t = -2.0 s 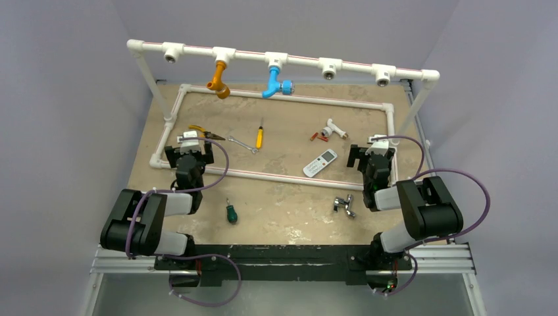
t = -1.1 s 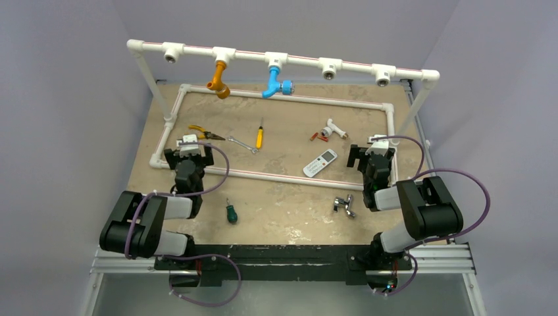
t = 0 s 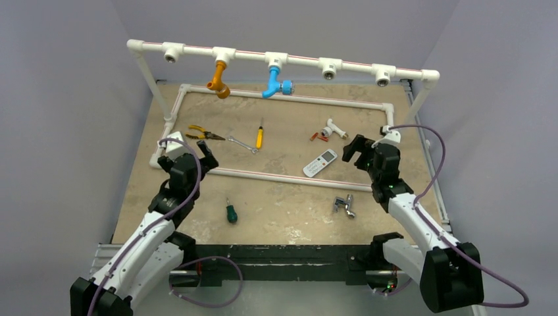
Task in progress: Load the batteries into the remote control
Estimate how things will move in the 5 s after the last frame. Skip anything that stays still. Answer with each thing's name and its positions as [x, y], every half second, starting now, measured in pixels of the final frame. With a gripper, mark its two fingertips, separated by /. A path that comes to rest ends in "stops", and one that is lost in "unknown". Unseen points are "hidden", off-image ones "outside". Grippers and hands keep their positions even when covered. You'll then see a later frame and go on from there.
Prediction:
white remote control: [320, 162] [320, 162] [320, 162] [320, 162] [313, 160] [305, 158] [294, 170] [288, 187] [281, 189] [276, 192] [272, 193]
robot's left gripper: [182, 160]/[208, 150] [191, 167]/[216, 159] [191, 168]/[215, 160] [190, 166]/[215, 157] [191, 164]/[216, 155] [195, 165]/[220, 157] [205, 167]/[228, 160] [237, 177]/[251, 170] [256, 184]/[268, 177] [260, 184]/[270, 177] [267, 184]/[270, 182]
robot's right gripper: [344, 147]/[367, 154] [315, 160]/[336, 171] [311, 158]/[332, 170] [309, 162]/[328, 170] [313, 164]/[324, 168] [298, 161]/[309, 161] [290, 177]/[301, 173] [287, 197]/[297, 192] [277, 199]/[286, 194] [272, 200]/[280, 195] [268, 202]/[276, 196]

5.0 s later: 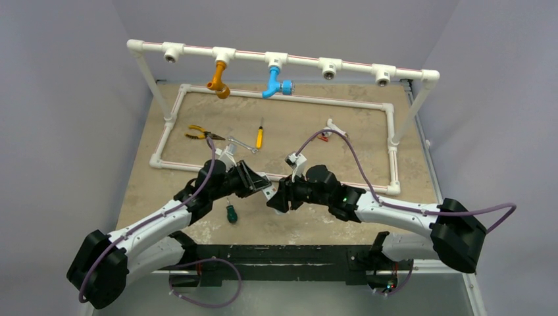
white remote control: [272, 193] [272, 190] [271, 186] [270, 183] [273, 181] [278, 178] [282, 175] [278, 179] [274, 184] [271, 191] [270, 191]
robot's left gripper: [267, 184]/[270, 182] [268, 180]/[270, 179] [267, 174]/[269, 174] [268, 170]/[268, 170] [269, 169]/[268, 170] [269, 170]/[268, 171] [268, 173]/[267, 175] [259, 175]/[268, 170] [255, 187]/[266, 180] stops
robot's right gripper: [268, 202]/[276, 196] [266, 198]/[277, 190] [273, 194]/[284, 188] [277, 195]/[280, 191] [274, 197]/[275, 194] [278, 196]/[278, 194] [286, 188]/[288, 186] [287, 189]/[291, 185] [279, 193]/[282, 189] [276, 196]/[279, 192] [273, 199]/[276, 195]

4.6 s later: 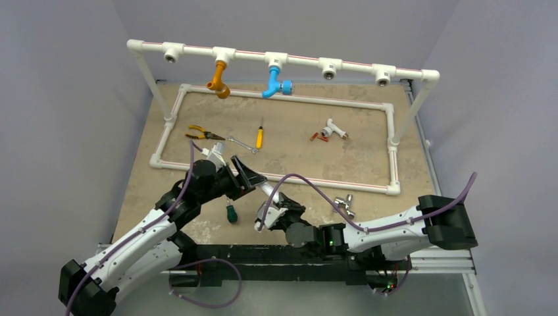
robot's left gripper: [255, 186]/[265, 178] [258, 184]/[264, 179] [260, 184]/[263, 181] [262, 179]/[264, 178] [264, 179]/[265, 178] stops
robot's right gripper: [275, 197]/[279, 193] [273, 199]/[276, 194] [273, 199]/[277, 195] [262, 214]/[280, 189] [280, 190]/[300, 175] [267, 207]/[283, 194] [269, 206]/[281, 197] [271, 205]/[279, 199] [266, 201]/[275, 195] [266, 202]/[275, 196] [263, 206]/[279, 194]

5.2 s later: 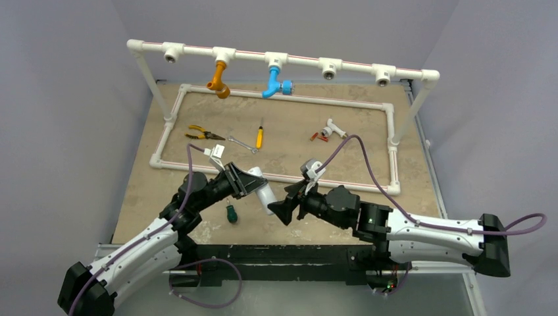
white remote control: [263, 191] [262, 192] [269, 195] [275, 197] stops
white battery cover: [268, 200] [268, 202] [273, 205] [278, 208] stops
robot's left gripper: [264, 180]/[266, 179] [264, 181]/[266, 181] [270, 187]/[272, 187] [279, 188]/[280, 188] [283, 185]/[283, 185] [281, 187]/[281, 187] stops
robot's right gripper: [268, 205]/[284, 188] [282, 204]/[291, 190] [287, 209]/[298, 188] [287, 219]/[290, 199] [287, 221]/[287, 205] [285, 220]/[285, 205] [282, 222]/[281, 208] [281, 221]/[280, 208] [281, 218]/[279, 206] [281, 217]/[280, 204] [281, 222]/[279, 208]

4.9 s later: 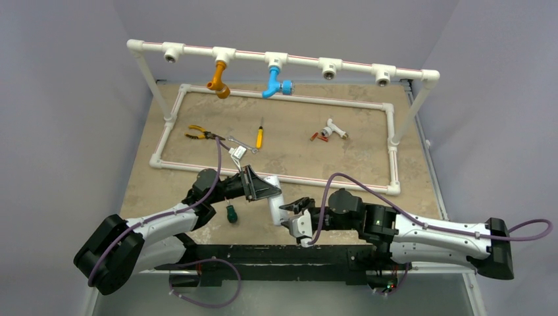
robot's right gripper: [281, 222]/[279, 208] [281, 222]/[279, 208] [280, 222]/[278, 209] [280, 219]/[278, 207] [280, 217]/[279, 205] [281, 216]/[280, 204] [283, 218]/[282, 204] [284, 221]/[283, 204] [287, 225]/[287, 203] [283, 201]/[294, 184] [281, 196]/[300, 183]

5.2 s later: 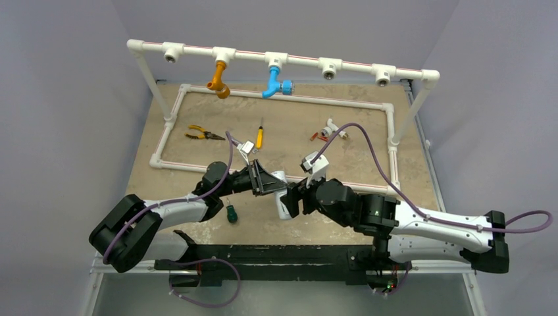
white remote control: [282, 196] [282, 195] [282, 194] [283, 193] [280, 197] [266, 201] [256, 199] [246, 197] stops
white battery cover: [284, 205] [284, 204] [284, 203] [289, 197] [296, 192] [301, 202] [300, 212] stops
robot's left gripper: [287, 185]/[287, 184] [286, 185]/[287, 184] [286, 185]/[287, 183] [288, 184]/[289, 183] [283, 190]/[284, 189] [265, 185]/[266, 186] [260, 189]/[262, 189] [241, 178]/[243, 180] [241, 182]/[243, 184] [244, 184]/[246, 186] [245, 185]/[247, 186]
robot's right gripper: [281, 197]/[299, 185] [281, 207]/[297, 196] [284, 205]/[294, 199] [287, 203]/[293, 199] [300, 186]/[306, 183] [302, 211]/[308, 209] [290, 213]/[306, 206] [262, 179]/[279, 176] [282, 154]/[297, 156] [300, 139]/[312, 143] [305, 138]/[319, 142]

